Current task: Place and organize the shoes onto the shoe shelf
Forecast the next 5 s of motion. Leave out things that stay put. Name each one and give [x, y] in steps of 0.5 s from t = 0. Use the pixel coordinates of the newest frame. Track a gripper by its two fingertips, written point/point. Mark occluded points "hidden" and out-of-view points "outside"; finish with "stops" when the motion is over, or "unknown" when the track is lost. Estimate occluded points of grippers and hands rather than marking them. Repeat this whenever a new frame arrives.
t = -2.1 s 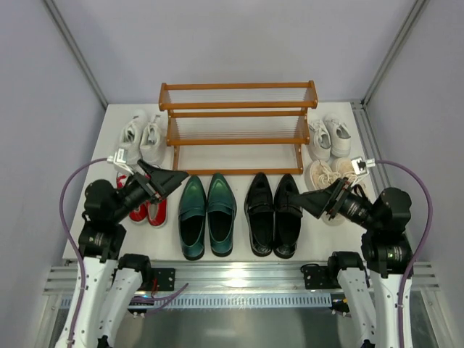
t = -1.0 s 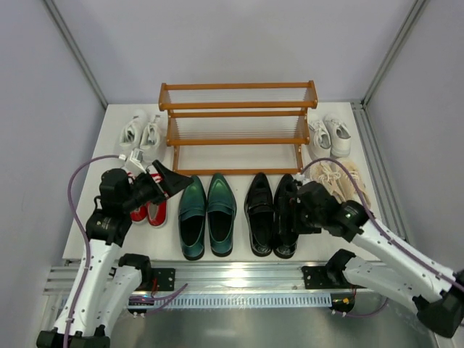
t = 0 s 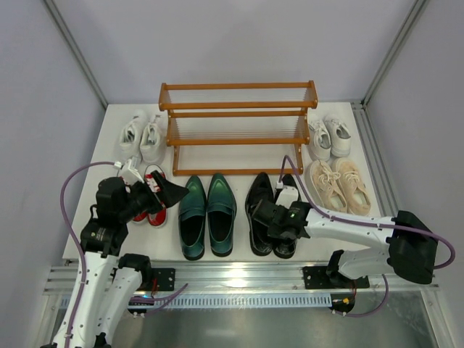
black loafer: [260, 214] [253, 209] [260, 189] [255, 188] [258, 173] [255, 147] [255, 141] [253, 138] stops
black loafer: [287, 216] [281, 207] [289, 186] [282, 184] [283, 168] [278, 145] [277, 139] [276, 135] stops
wooden shoe shelf: [238, 126] [238, 126] [238, 124] [239, 122] [239, 121] [239, 120] [238, 119] stops
robot's left gripper: [171, 197]/[187, 190] [170, 198]/[187, 191] [168, 200]/[185, 193] [164, 200]/[182, 194] [164, 201]/[182, 194] [164, 202]/[182, 195] [163, 202]/[181, 196] [163, 202]/[181, 196] [162, 203]/[180, 197] [166, 212]/[186, 203] [190, 235]/[216, 235]
robot's right gripper: [275, 231]/[276, 231] [272, 227]/[274, 227] [280, 204]/[281, 204] [273, 202]/[274, 201] [275, 183]/[276, 183] [271, 156]/[272, 156] [271, 150]/[272, 150] [264, 144]/[275, 143] [265, 137]/[286, 136] [262, 180]/[287, 180] [281, 187]/[308, 191]

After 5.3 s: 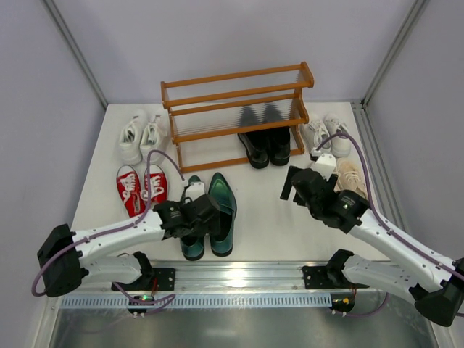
green loafer: [192, 218] [195, 212] [201, 200] [196, 186] [199, 169] [201, 157] [199, 149] [199, 146] [199, 146] [197, 144] [196, 142]
green loafer: [221, 215] [224, 209] [229, 198] [222, 183] [225, 166] [225, 154] [222, 145] [222, 143] stops
robot's left gripper: [192, 229]/[216, 227] [207, 227]/[207, 227] [213, 209]/[214, 209] [213, 192]/[214, 192] [209, 177]/[210, 177] [213, 162]/[214, 162] [210, 153]/[211, 153] [210, 151]/[211, 151] [209, 151]/[210, 151] [205, 147]/[212, 146] [198, 143]/[220, 140]
robot's right gripper: [286, 187]/[313, 193] [289, 191]/[315, 196] [290, 191]/[316, 196] [292, 191]/[318, 196] [292, 192]/[318, 197] [292, 198]/[318, 202] stops

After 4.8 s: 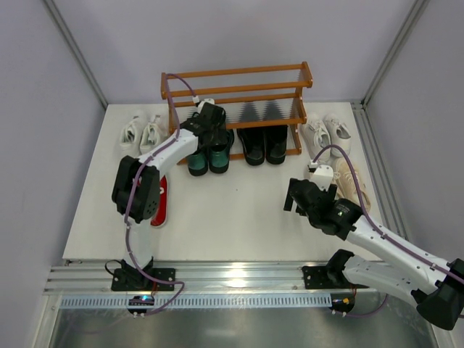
black loafer: [251, 133] [251, 133] [251, 133] [251, 133] [251, 134] [249, 140] [250, 149] [252, 156] stops
black loafer: [275, 132] [275, 132] [275, 132] [275, 132] [275, 133] [273, 141] [274, 150] [277, 156] stops
green loafer: [196, 142] [196, 142] [196, 142] [196, 142] [196, 142] [193, 144] [193, 154] [194, 162] stops
green loafer: [220, 140] [220, 140] [220, 140] [220, 140] [220, 140] [218, 144] [218, 153] [218, 161] stops
wooden shoe shelf: [236, 112] [236, 112] [236, 112] [236, 112] [236, 112] [235, 117] [235, 127] [238, 133] stops
robot's left gripper: [200, 142]/[220, 139] [193, 143]/[217, 137] [225, 143]/[238, 128] [236, 137]/[243, 119] [242, 127]/[243, 123] [239, 132]/[239, 131] [240, 142]/[240, 141] [244, 157]/[246, 145] [248, 159]/[257, 142] [225, 142]/[239, 131] [209, 162]/[224, 155]
robot's right gripper: [290, 199]/[316, 203] [290, 200]/[316, 203] [290, 200]/[316, 204] [296, 201]/[322, 205] [299, 200]/[324, 205] [299, 200]/[324, 205] [299, 200]/[324, 205] [303, 200]/[329, 207] [327, 190]/[353, 204] [356, 183]/[378, 202] [334, 181]/[358, 191]

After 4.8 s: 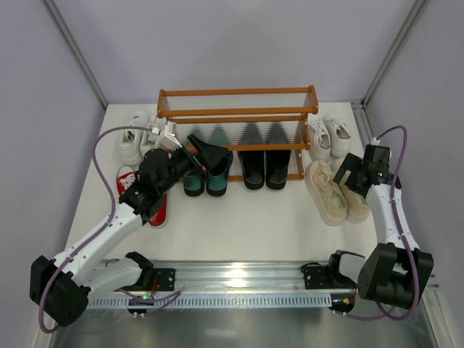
beige sneaker: [326, 193] [326, 193] [319, 196] [308, 198] [285, 232] [262, 260] [245, 253] [236, 259] [236, 259] [236, 259] [242, 239]
beige sneaker: [352, 189] [352, 191] [344, 201] [337, 205] [308, 225] [275, 239] [264, 235] [257, 242] [256, 242] [255, 242] [259, 218]
robot's left gripper: [211, 156]/[226, 149] [209, 172]/[224, 166] [207, 177]/[222, 171] [202, 184]/[218, 179] [189, 184]/[209, 179] [188, 179]/[208, 175] [171, 177]/[193, 173] [168, 179]/[190, 175] [166, 181]/[189, 176] [165, 182]/[187, 177] [161, 180]/[184, 175]
robot's right gripper: [338, 181]/[363, 193] [332, 190]/[348, 195] [333, 198]/[334, 198] [323, 204]/[324, 205] [299, 230]/[300, 230] [271, 249]/[272, 248] [257, 244]/[258, 243] [239, 252]/[253, 243] [243, 257]/[252, 249] [249, 253]/[250, 252] [258, 227]/[259, 226]

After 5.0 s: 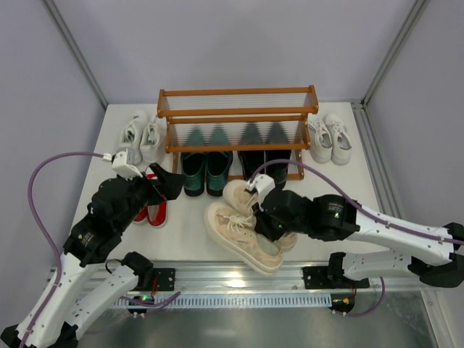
beige sneaker: [242, 237] [244, 186] [257, 151] [260, 138] [261, 131] stops
beige sneaker: [260, 215] [267, 173] [283, 145] [286, 134] [286, 128] stops
robot's left gripper: [161, 180]/[184, 175] [158, 183]/[181, 178] [154, 185]/[177, 181] [151, 185]/[175, 182] [150, 186]/[174, 183] [148, 187]/[172, 183] [145, 187]/[170, 182] [138, 192]/[165, 185] [131, 198]/[157, 193] [149, 204]/[156, 203] [156, 205]/[158, 205]
robot's right gripper: [258, 227]/[259, 226] [257, 183]/[258, 182] [271, 150]/[272, 150] [278, 135]/[280, 135] [277, 129]/[278, 129] [276, 126]/[282, 127] [277, 116]/[300, 118] [249, 194]/[273, 182] [253, 214]/[274, 203] [256, 218]/[278, 207] [258, 217]/[279, 206]

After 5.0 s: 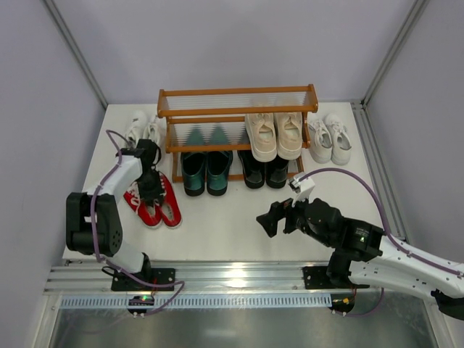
red sneaker: [138, 201] [139, 205] [141, 212] [145, 217] [146, 220] [146, 220] [146, 220] [147, 220] [148, 220] [147, 221] [141, 212]
red sneaker: [164, 198] [166, 199] [169, 200] [172, 203] [173, 203] [173, 203] [173, 203] [171, 205] [171, 207] [170, 211] [162, 202]
robot's left gripper: [155, 207]/[161, 205] [157, 223]/[175, 218] [160, 227]/[181, 219] [165, 229]/[186, 220] [169, 233]/[187, 223] [161, 223]/[180, 211] [155, 224]/[175, 213] [165, 220]/[167, 219] [167, 220]/[167, 219] [163, 221]/[163, 221] [154, 212]/[155, 212]

